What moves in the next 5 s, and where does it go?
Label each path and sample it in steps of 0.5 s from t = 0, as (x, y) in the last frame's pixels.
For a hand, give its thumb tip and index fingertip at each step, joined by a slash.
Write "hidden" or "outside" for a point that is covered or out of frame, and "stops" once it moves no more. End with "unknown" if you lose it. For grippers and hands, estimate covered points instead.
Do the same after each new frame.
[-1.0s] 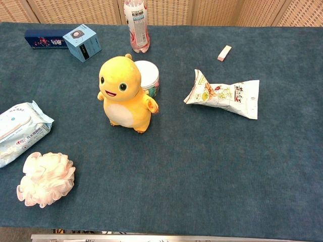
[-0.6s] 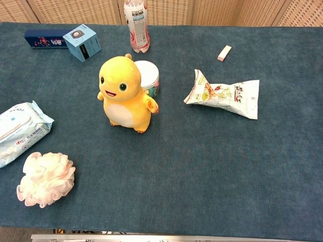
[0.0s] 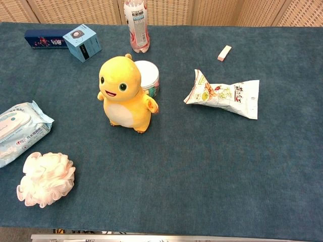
five-fingered robot hand: outside (44, 83)/(51, 17) (91, 90)/(110, 31) (120, 92)/(138, 39) (137, 101)/(154, 51) (137, 102)/(154, 52) (141, 98)/(157, 48) (143, 102)/(158, 54) (143, 100)/(157, 51) (131, 93)/(143, 43) (99, 69)/(104, 17)

